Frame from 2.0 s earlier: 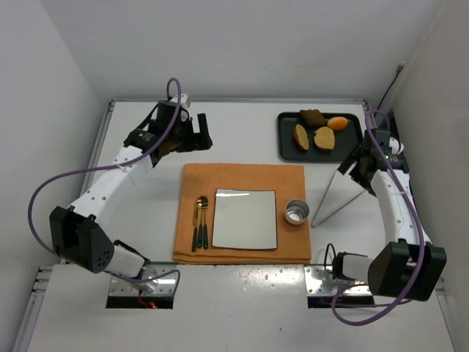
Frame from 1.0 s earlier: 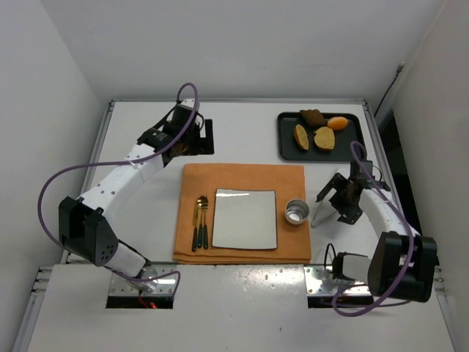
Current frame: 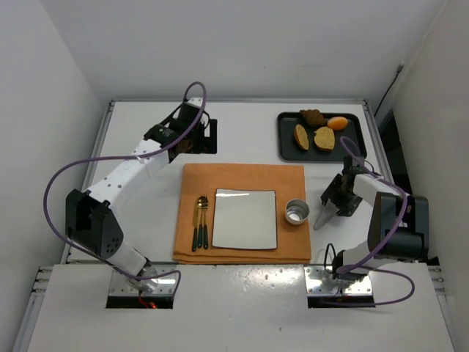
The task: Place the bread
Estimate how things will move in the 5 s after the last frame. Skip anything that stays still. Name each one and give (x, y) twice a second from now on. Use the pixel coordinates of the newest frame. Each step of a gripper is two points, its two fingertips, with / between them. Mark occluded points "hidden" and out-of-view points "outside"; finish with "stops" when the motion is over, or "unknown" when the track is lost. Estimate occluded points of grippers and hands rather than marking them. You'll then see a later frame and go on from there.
metal tongs: (335, 202) (351, 182) (331, 138) (321, 124) (319, 125) (316, 128) (317, 129) (320, 128) (318, 140) (302, 165) (285, 189)
brown croissant: (313, 117) (313, 117) (313, 117) (313, 117) (312, 117) (311, 116) (312, 115) (312, 112) (305, 115) (280, 139) (258, 172)
robot's left gripper: (189, 146)/(214, 147) (189, 146)/(214, 148) (187, 146)/(212, 146) (184, 145)/(210, 145) (184, 147)/(210, 147) (184, 147)/(210, 147) (184, 147)/(210, 147) (184, 147)/(210, 147) (186, 148)/(212, 147) (183, 147)/(208, 145) (178, 145)/(203, 142)
robot's right gripper: (325, 204)/(339, 214) (338, 187)/(345, 192) (327, 137)/(335, 141) (317, 125)/(327, 129) (316, 128)/(326, 132) (314, 130)/(322, 133) (315, 131)/(322, 133) (318, 129)/(325, 132) (317, 139)/(324, 141) (300, 167)/(307, 167) (275, 196)/(281, 194)

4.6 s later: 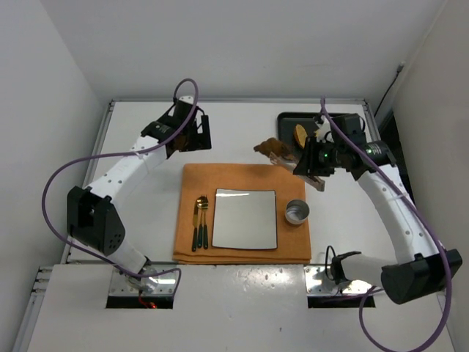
metal tongs: (296, 171) (283, 193) (270, 216) (275, 209) (285, 189) (296, 167) (303, 149) (303, 142) (302, 141) (298, 153) (286, 186)
brown croissant: (273, 148) (255, 178) (236, 207) (240, 210) stops
robot's left gripper: (181, 146)/(207, 144) (176, 144)/(202, 141) (170, 142)/(195, 137) stops
robot's right gripper: (296, 171)/(303, 172) (274, 202)/(280, 200) (268, 220)/(274, 218) (269, 221)/(279, 218) (273, 200)/(285, 197) (291, 170)/(304, 170) (306, 148)/(317, 151) (295, 142)/(305, 145) (296, 140)/(306, 142) (299, 143)/(304, 144) (287, 157)/(292, 157)

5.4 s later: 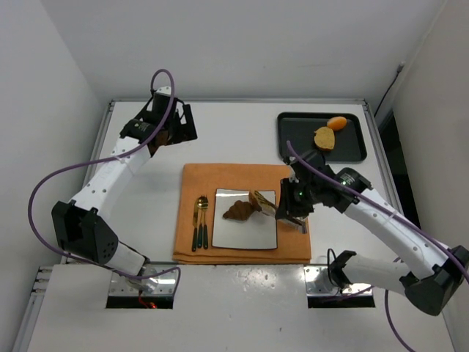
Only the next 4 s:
metal tongs: (278, 213) (280, 228) (281, 228) (307, 201) (337, 171) (354, 180) (346, 189) (334, 196) (333, 196)
narrow bread slice: (259, 202) (259, 216) (259, 226) stops
robot's right gripper: (277, 216)/(282, 215) (279, 230)/(284, 229) (277, 232)/(287, 231) (286, 183)/(296, 183) (323, 154)/(331, 157) (343, 186)/(350, 191) (341, 192)/(347, 198) (333, 194)/(353, 211) (346, 162)/(368, 181)

